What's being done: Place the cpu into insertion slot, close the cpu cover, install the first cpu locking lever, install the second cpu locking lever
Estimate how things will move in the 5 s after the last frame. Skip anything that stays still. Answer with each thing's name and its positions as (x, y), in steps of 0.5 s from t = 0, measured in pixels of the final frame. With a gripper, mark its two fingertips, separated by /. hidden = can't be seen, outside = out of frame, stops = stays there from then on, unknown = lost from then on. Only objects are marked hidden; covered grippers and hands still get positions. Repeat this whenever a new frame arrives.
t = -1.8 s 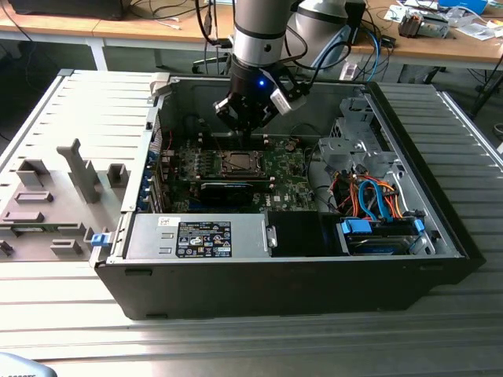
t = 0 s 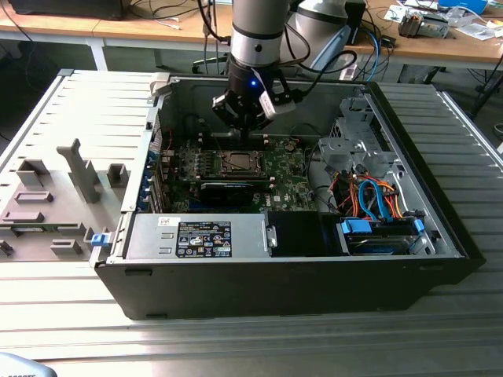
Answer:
gripper: (244, 144)/(243, 144) (240, 145)/(240, 145) (238, 146)/(238, 146) (235, 147)/(234, 147) (232, 148)/(231, 148) (226, 147)/(226, 147) (222, 146)/(222, 146) (217, 145)/(216, 145) (211, 144)/(211, 144) (201, 144)/(201, 144) (199, 141)/(199, 140)

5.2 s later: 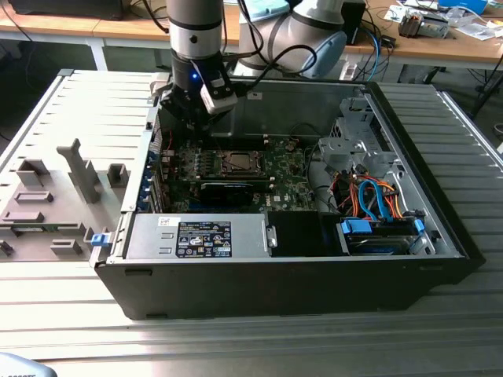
thin metal cpu locking lever: (216, 142) (216, 142) (216, 142) (216, 142) (219, 141) (222, 140) (228, 141) (234, 142) stops
gripper: (199, 140)/(199, 140) (200, 136)/(199, 136) (201, 135)/(200, 135) (205, 132)/(205, 132) (208, 132)/(208, 132) (213, 132)/(213, 132) (218, 132)/(218, 132) (222, 132)/(221, 132) (224, 132)/(224, 132) stops

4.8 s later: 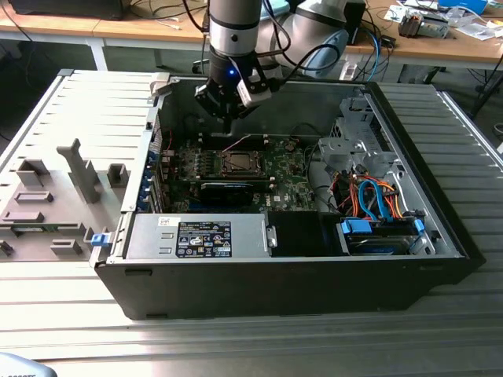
gripper: (227, 133)/(227, 133) (227, 133)/(227, 133) (229, 135)/(228, 135) (229, 138)/(228, 138) (230, 139)/(229, 139) (231, 140)/(230, 140) (231, 142)/(230, 142) (231, 144)/(231, 144) (234, 145)/(234, 145) (236, 147)/(236, 147) (238, 149)/(237, 149)

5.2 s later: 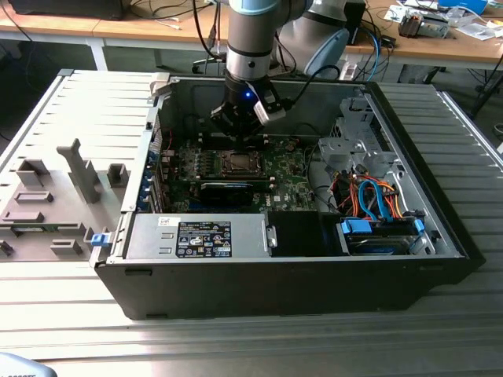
gripper: (239, 150)/(239, 150) (241, 151)/(241, 151) (243, 152)/(242, 152) (244, 153)/(244, 153) (247, 154)/(247, 154) (248, 151)/(248, 151) (248, 147)/(248, 147) (249, 153)/(248, 153) (249, 156)/(249, 156) stops

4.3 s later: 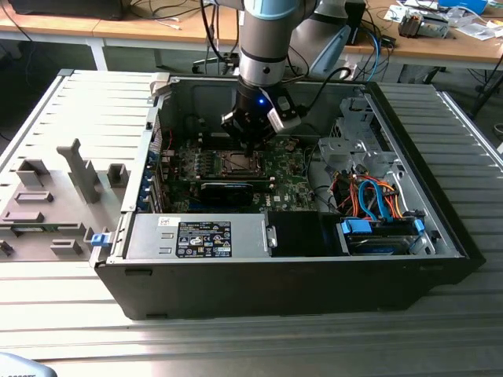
gripper: (249, 157)/(249, 157) (249, 157)/(249, 157) (249, 157)/(249, 157) (250, 154)/(249, 154) (250, 149)/(250, 149) stops

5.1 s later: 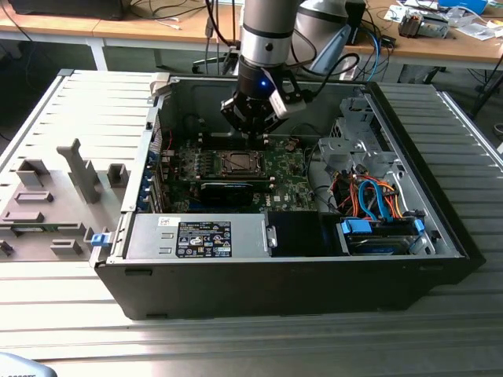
gripper: (251, 149)/(251, 149) (251, 154)/(251, 154) (249, 157)/(249, 157) (247, 160)/(247, 160) (245, 163)/(244, 163) (242, 165)/(242, 165) (238, 167)/(237, 167) (233, 168)/(233, 168) (230, 169)/(229, 169) (227, 171)/(226, 171) (224, 173)/(223, 173)

